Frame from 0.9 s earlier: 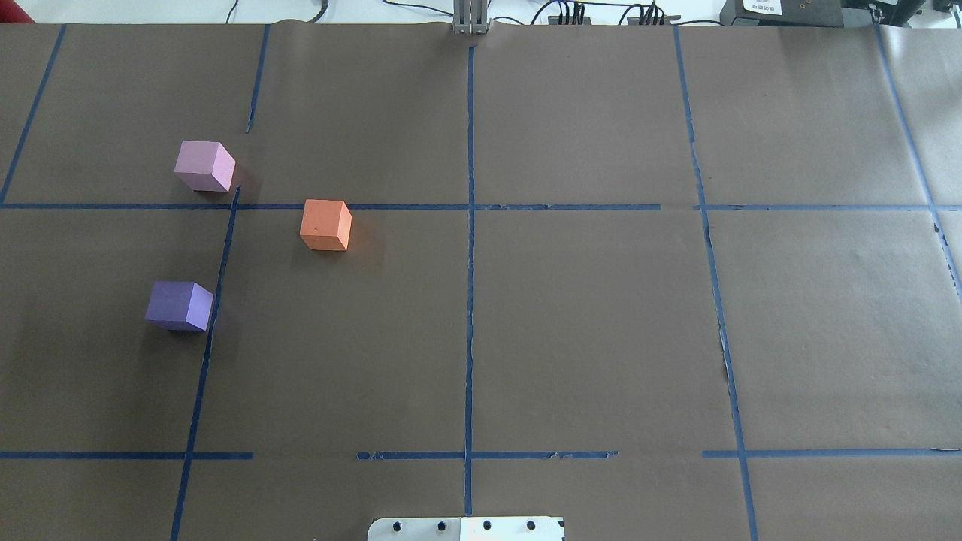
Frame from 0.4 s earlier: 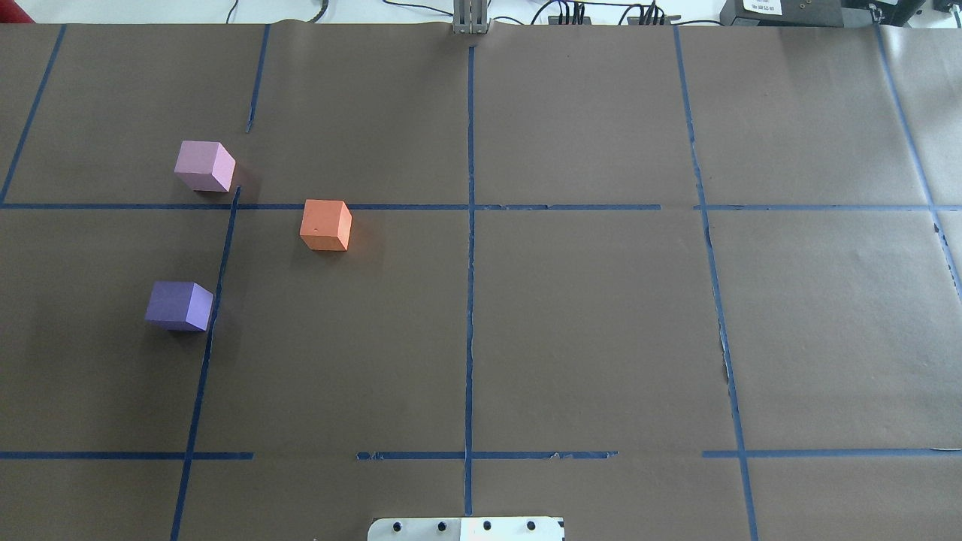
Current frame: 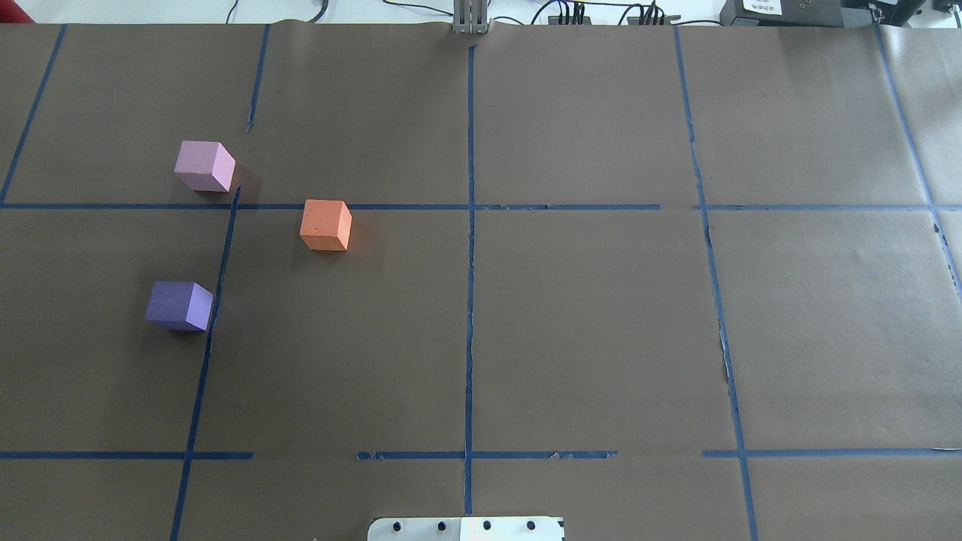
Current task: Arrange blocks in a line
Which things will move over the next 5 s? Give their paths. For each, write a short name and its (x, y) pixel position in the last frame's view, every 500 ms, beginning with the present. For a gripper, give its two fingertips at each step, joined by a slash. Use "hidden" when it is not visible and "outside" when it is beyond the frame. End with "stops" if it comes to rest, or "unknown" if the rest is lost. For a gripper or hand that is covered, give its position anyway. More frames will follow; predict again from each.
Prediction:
orange cube: (326, 225) (326, 225) (326, 225) (326, 225) (326, 225) (292, 220) (207, 230) (196, 236) stops
robot's left gripper: outside (94, 139)/(147, 150) (250, 184)/(306, 184) (295, 214)/(349, 212) (306, 232)/(351, 231) (288, 227)/(321, 225) (194, 236)/(227, 236) (178, 242)/(211, 242) (135, 205)/(191, 203) outside/(32, 167) outside

